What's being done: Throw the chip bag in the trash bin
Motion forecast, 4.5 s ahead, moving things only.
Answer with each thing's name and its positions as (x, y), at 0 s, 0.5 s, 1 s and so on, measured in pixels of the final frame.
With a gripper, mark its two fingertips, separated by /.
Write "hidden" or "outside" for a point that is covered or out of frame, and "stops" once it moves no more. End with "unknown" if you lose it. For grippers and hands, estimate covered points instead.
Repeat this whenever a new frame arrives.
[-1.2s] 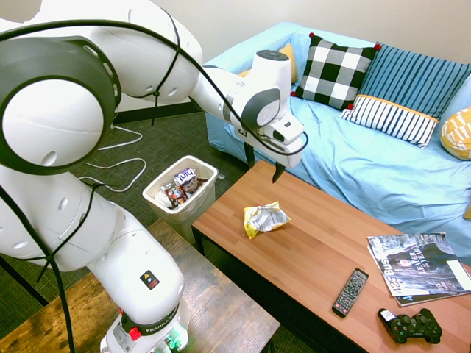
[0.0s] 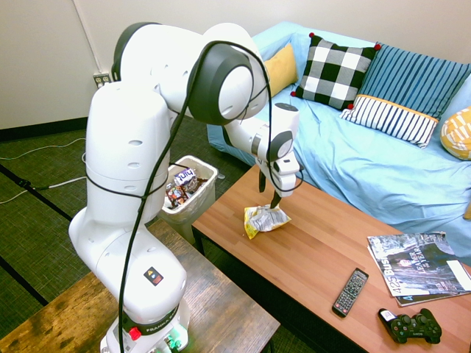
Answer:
yellow and silver chip bag: (266, 219) (266, 219) (266, 219) (265, 218) (258, 204) (231, 177) (196, 162) (171, 159) (174, 166) (185, 177)
gripper: (273, 205)/(263, 190) (275, 217)/(267, 203) (274, 218)/(267, 203) (272, 216)/(266, 204) (268, 206)/(266, 202) (237, 162)/(237, 162) (194, 150)/(194, 150) (170, 151)/(170, 151) (171, 156)/(171, 156) (173, 157)/(169, 156)

